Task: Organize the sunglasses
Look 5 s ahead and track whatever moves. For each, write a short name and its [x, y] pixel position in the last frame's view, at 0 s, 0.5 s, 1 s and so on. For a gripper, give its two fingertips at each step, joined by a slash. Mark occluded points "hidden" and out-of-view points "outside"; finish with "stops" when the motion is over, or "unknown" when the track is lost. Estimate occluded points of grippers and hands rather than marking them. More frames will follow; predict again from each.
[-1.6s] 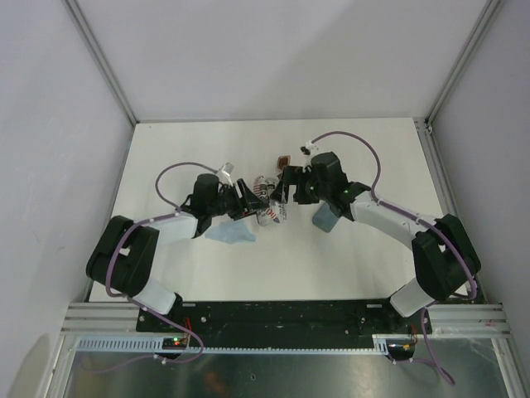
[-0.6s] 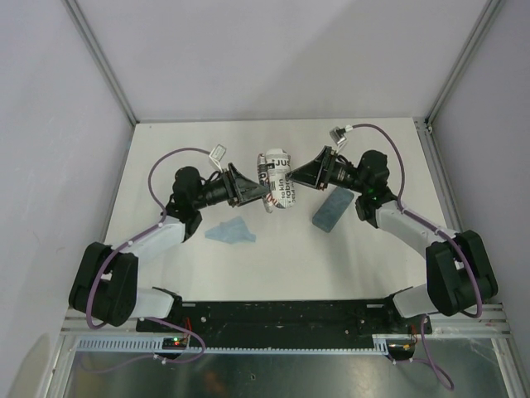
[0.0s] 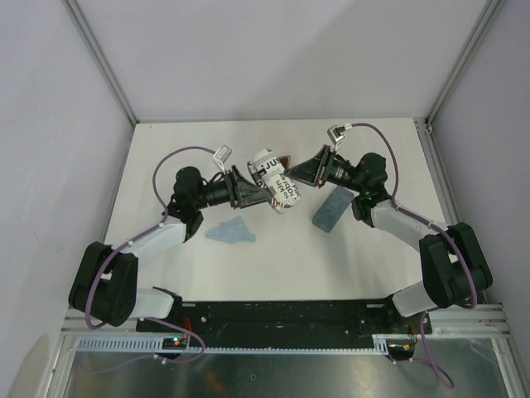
newsprint-patterned glasses case: [275, 181] [286, 183] [280, 199] [271, 219] [269, 222] [266, 221] [264, 221] [261, 223] [256, 207] [252, 196] [253, 196]
light blue cleaning cloth: [231, 231] [231, 231] [231, 231] [231, 231] [231, 231] [231, 231] [231, 231] [231, 231] [233, 231] [240, 236] [246, 248]
robot's left gripper: [269, 197]/[272, 194] [252, 195]/[257, 189] [236, 208]/[244, 198] [227, 209]/[239, 199] [222, 212]/[236, 202] [204, 224]/[219, 214] [198, 239]/[213, 228] [202, 236]/[213, 228] [210, 234]/[211, 233] [224, 237]/[224, 237] [250, 273]/[253, 273]
robot's right gripper: [284, 172]/[284, 173] [283, 180]/[283, 180] [271, 209]/[271, 209] [246, 211]/[257, 212] [270, 181]/[285, 183] [268, 198]/[279, 197] [275, 214]/[291, 212] [274, 218]/[278, 218] [272, 201]/[274, 201] [267, 186]/[280, 188] [290, 204]/[304, 205]

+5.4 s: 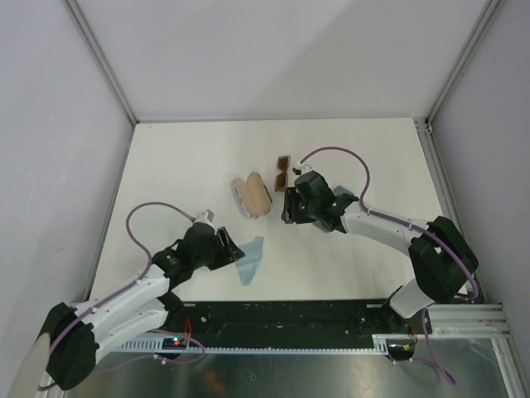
light blue cleaning cloth: [249, 259] [249, 259] [249, 259] [249, 256] [249, 246] [280, 220] [284, 232] [286, 243] [283, 245] [280, 249] [280, 249]
robot's left gripper: [231, 258]/[243, 253] [225, 247]/[233, 245] [227, 250]/[235, 248] [237, 248]/[237, 248] [253, 231]/[253, 231] [281, 210]/[281, 210] [284, 222]/[284, 222] [270, 254]/[270, 254] [266, 259]/[266, 259] [258, 250]/[267, 253] [249, 237]/[257, 238]
robot's right gripper: [283, 216]/[294, 215] [280, 217]/[290, 216] [278, 217]/[288, 216] [278, 218]/[287, 217] [277, 218]/[287, 217] [302, 204]/[312, 205] [315, 203]/[325, 204] [300, 225]/[309, 225] [296, 230]/[304, 230] [293, 229]/[300, 228] [288, 224]/[294, 223]

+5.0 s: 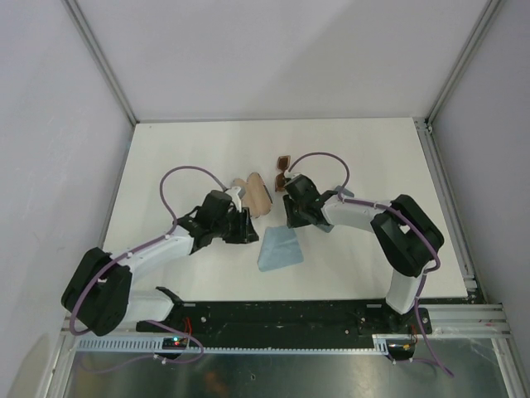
light blue cleaning cloth: [280, 249] [280, 248] [286, 240] stops
robot's left gripper: [249, 237]/[258, 237] [251, 234]/[259, 235] [259, 226]/[267, 226] [276, 206]/[283, 207] [291, 211]/[299, 213] [290, 220]/[295, 221] [282, 226]/[285, 227] [277, 217]/[277, 217] [275, 224]/[282, 227] [281, 225]/[281, 225] [278, 220]/[278, 220]
robot's right gripper: [289, 224]/[294, 223] [290, 227]/[290, 227] [299, 218]/[299, 218] [302, 220]/[302, 220] [302, 226]/[302, 226] [303, 225]/[303, 225] [306, 225]/[306, 225] [305, 223]/[305, 223] stops

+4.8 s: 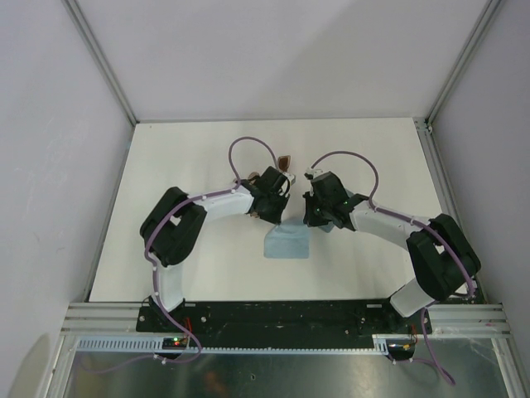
robot's left gripper: [279, 223]/[279, 223] [274, 220]/[274, 220] [275, 227]/[275, 227] [273, 236]/[274, 236] [275, 244]/[279, 246] [266, 233]/[271, 235] [261, 235]/[267, 237] [262, 236]/[266, 238] [258, 231]/[263, 232] [263, 233]/[266, 234] [267, 234]/[267, 234]
robot's right gripper: [305, 221]/[305, 221] [303, 218]/[303, 218] [301, 225]/[301, 225] [302, 233]/[304, 232] [299, 239]/[308, 238] [297, 230]/[305, 229] [301, 234]/[306, 232] [302, 235]/[302, 235] stops

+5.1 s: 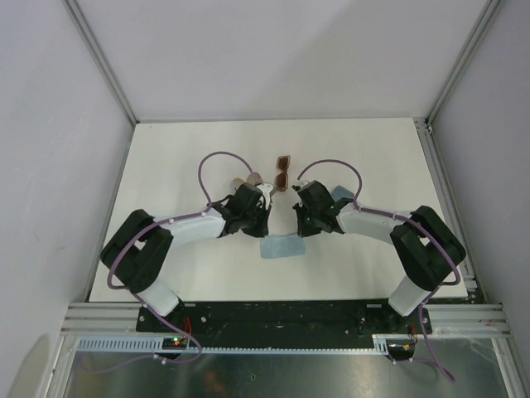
light blue cleaning cloth: [282, 245] [279, 242] [280, 243] [281, 244] [281, 244] [281, 244] [281, 244] [276, 245] [266, 227] [255, 212] [252, 207]
robot's left gripper: [267, 232]/[267, 232] [259, 222]/[263, 223] [256, 234]/[263, 236] [262, 237]/[266, 238] [261, 237]/[265, 238] [258, 238]/[262, 239] [260, 240]/[260, 240] [254, 239]/[254, 239] [249, 217]/[249, 217] [238, 197]/[238, 197] [243, 184]/[243, 184]
robot's right gripper: [299, 233]/[299, 233] [291, 224]/[291, 224] [293, 228]/[293, 228] [293, 229]/[293, 229] [293, 230]/[293, 230] [293, 230]/[293, 230] [293, 230]/[293, 230] [291, 229]/[291, 229] [280, 219]/[280, 219] [266, 208]/[266, 208] [265, 205]/[265, 205]

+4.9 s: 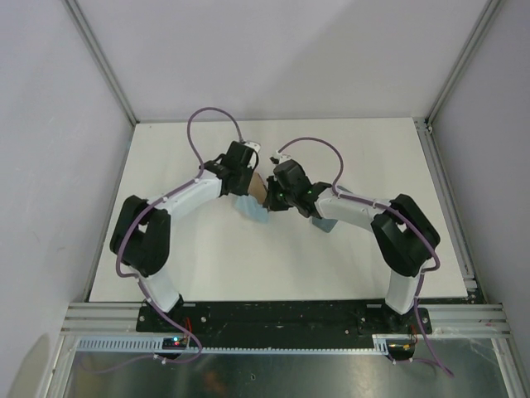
light blue cleaning cloth: [252, 208] [252, 203] [253, 200] [257, 197] [258, 196] [258, 196] [258, 195] [258, 195] [262, 192] stops
robot's left gripper: [240, 189]/[240, 189] [247, 181]/[247, 181] [252, 177]/[252, 177] [255, 173]/[255, 173] [255, 175]/[255, 175] [255, 174]/[255, 174] [256, 172]/[256, 172] [258, 171]/[258, 171] [258, 166]/[263, 169] [256, 156]/[269, 159] [231, 188]/[248, 180]
robot's right gripper: [265, 205]/[265, 205] [267, 205]/[267, 205] [268, 202]/[268, 202] [271, 198]/[271, 198] [271, 195]/[271, 195] [271, 196]/[274, 196] [266, 198]/[276, 198] [270, 199]/[272, 199] [276, 201]/[277, 201] [274, 203]/[275, 203] [274, 208]/[274, 208]

